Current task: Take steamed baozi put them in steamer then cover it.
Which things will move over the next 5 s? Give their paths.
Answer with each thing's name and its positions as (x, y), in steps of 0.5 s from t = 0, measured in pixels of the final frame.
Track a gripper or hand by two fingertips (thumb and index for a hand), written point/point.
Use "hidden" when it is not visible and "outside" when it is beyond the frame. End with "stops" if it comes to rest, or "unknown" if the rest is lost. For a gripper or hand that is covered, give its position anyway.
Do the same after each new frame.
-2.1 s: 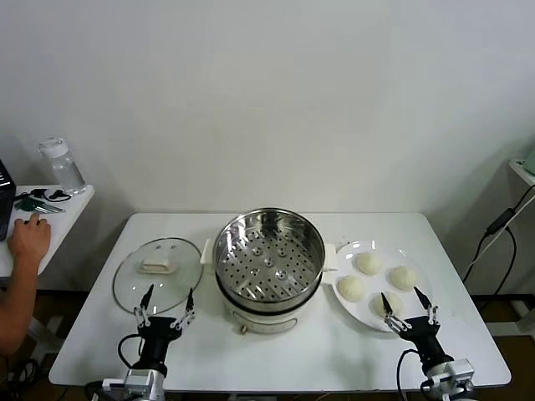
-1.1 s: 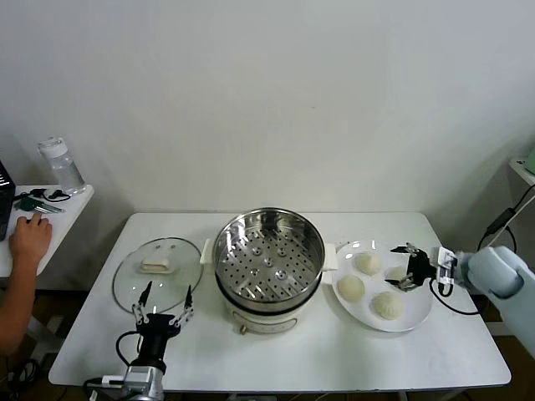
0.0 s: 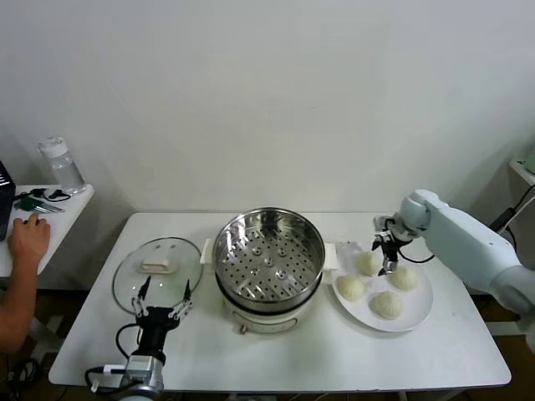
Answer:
white baozi: (369, 263) (368, 259) (366, 255) (355, 221) (318, 203) (286, 217) (269, 237) stops
human hand: (18, 219)/(35, 213) (18, 221)/(33, 213) (18, 223)/(31, 212) (18, 223)/(29, 214) (19, 220)/(34, 213) (19, 218)/(37, 211) (17, 220)/(35, 211) (11, 231)/(28, 212) (11, 234)/(28, 214) (11, 237)/(25, 213) (14, 233)/(29, 212)
robot's left gripper: (150, 276)/(188, 279) (150, 279)/(187, 282) (150, 282)/(188, 285) (149, 285)/(187, 289) (155, 289)/(192, 294) (152, 289)/(190, 294) (153, 290)/(190, 296) (153, 293)/(190, 298) (154, 296)/(192, 301) (153, 299)/(191, 304) (149, 303)/(187, 308)
robot's right gripper: (372, 253)/(377, 279) (369, 254)/(373, 277) (368, 241)/(375, 262) (343, 197)/(360, 217) (290, 200)/(315, 212) (260, 226)/(287, 230) (258, 239)/(285, 241) (258, 230)/(289, 234) (301, 203)/(325, 226) (362, 235)/(372, 265) (371, 270)/(378, 299)

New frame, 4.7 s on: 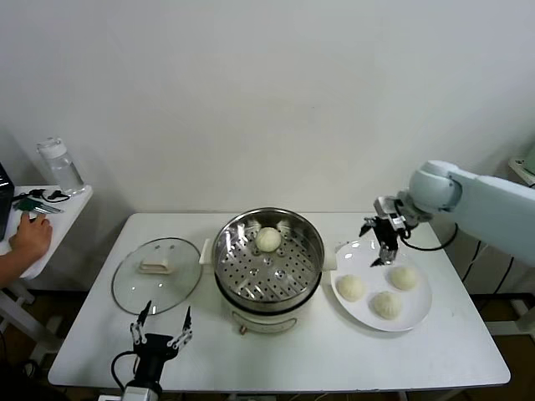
white baozi: (351, 287) (350, 287) (350, 287) (349, 287) (354, 274) (349, 226) (297, 207) (262, 231) (238, 258) (239, 262) (241, 263)
human hand: (12, 238)/(25, 212) (16, 230)/(31, 212) (20, 222)/(37, 212) (20, 220)/(39, 212) (21, 218)/(39, 212) (17, 220)/(33, 215) stops
robot's right gripper: (369, 253)/(377, 283) (367, 274)/(373, 303) (353, 275)/(357, 302) (351, 277)/(355, 302) (357, 260)/(362, 283) (344, 204)/(349, 228) (283, 199)/(287, 223) (245, 235)/(249, 260) (240, 250)/(246, 275) (245, 244)/(252, 273) (297, 221)/(307, 251)

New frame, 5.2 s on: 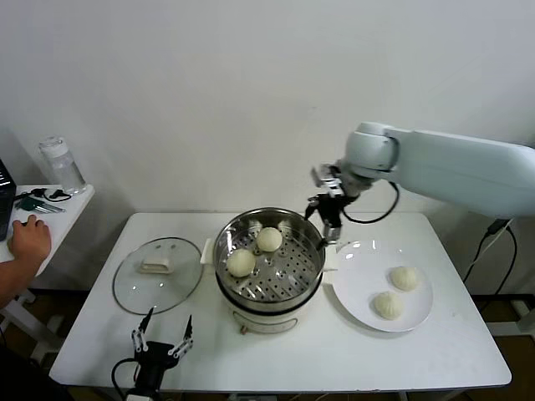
white baozi: (388, 305) (388, 305) (388, 305) (388, 305) (388, 297) (369, 276) (323, 252) (285, 240) (275, 271) (272, 283) (272, 283)
robot's left gripper: (154, 307)/(191, 314) (152, 310)/(190, 317) (148, 314)/(186, 320) (148, 316)/(185, 322) (147, 316)/(185, 322) (148, 318)/(186, 324) (156, 319)/(193, 326) stops
robot's right gripper: (328, 225)/(340, 256) (381, 264)/(392, 295) (391, 288)/(402, 318) (386, 292)/(397, 321) (388, 291)/(398, 315) (374, 234)/(393, 254) (314, 205)/(342, 216) (263, 253)/(292, 255) (259, 282)/(289, 281) (258, 275)/(293, 275) (293, 225)/(323, 243)

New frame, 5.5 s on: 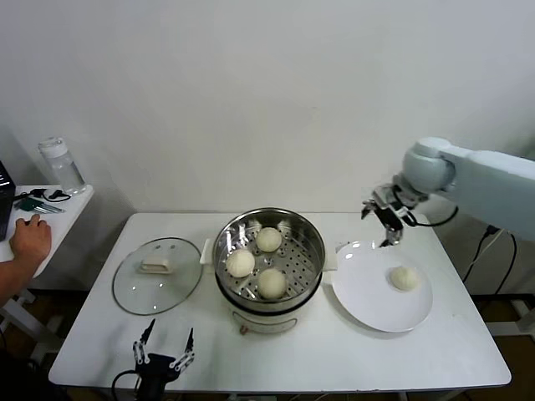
white baozi: (404, 277) (404, 277) (404, 277) (402, 274) (396, 258) (355, 225) (311, 213) (291, 238) (295, 256) stops
robot's right gripper: (374, 225)/(389, 254) (408, 256)/(417, 284) (406, 265)/(414, 292) (405, 269)/(411, 294) (399, 255)/(404, 277) (358, 200)/(362, 222) (305, 206)/(309, 230) (295, 235)/(299, 260) (298, 244)/(303, 270) (298, 234)/(303, 263) (305, 214)/(308, 245)

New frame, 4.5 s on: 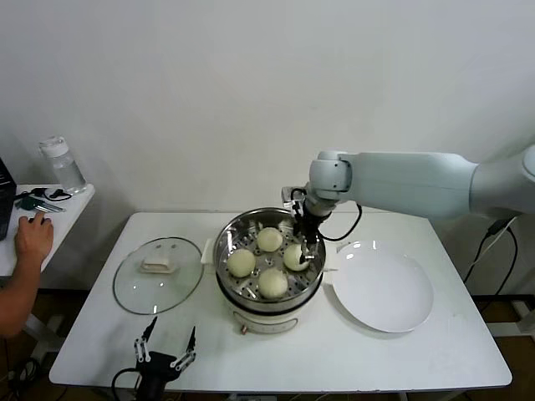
robot's left gripper: (158, 316)/(195, 326) (157, 312)/(194, 322) (154, 305)/(191, 314) (149, 300)/(186, 310) (143, 284)/(172, 301) (158, 264)/(170, 284) (160, 254)/(164, 273) (157, 247)/(159, 265) (157, 242)/(159, 260) (157, 238)/(159, 256) (158, 246)/(159, 253)
robot's right gripper: (298, 234)/(303, 263) (305, 214)/(308, 245) (320, 191)/(307, 220) (353, 190)/(329, 211) (388, 214)/(360, 226) (414, 244)/(385, 252) (418, 257)/(389, 263) (415, 260)/(386, 267) (413, 264)/(384, 272) (410, 268)/(381, 277) (409, 269)/(380, 279)

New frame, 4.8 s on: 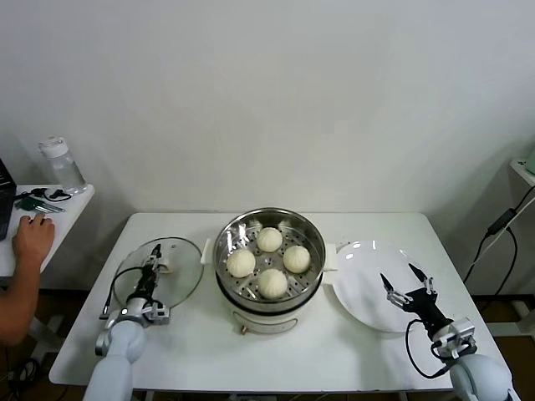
glass lid with white handle: (158, 276) (154, 275) (146, 271) (134, 262) (132, 244) (181, 247) (230, 251) (260, 253) (272, 253) stops
robot's left gripper: (158, 243)/(160, 254) (157, 248)/(157, 250) (150, 244)/(150, 246) (136, 233)/(137, 235) (129, 213)/(130, 215) (166, 201)/(167, 203) (224, 212)/(224, 215) (266, 214)/(267, 216) (275, 219)/(276, 221) (270, 219)/(270, 221) (270, 221)/(270, 224)
robot's right gripper: (409, 269)/(381, 278) (408, 270)/(380, 280) (409, 270)/(381, 281) (410, 270)/(381, 281) (410, 270)/(383, 282) (410, 269)/(382, 280) (414, 270)/(386, 281) (420, 267)/(391, 277) stops

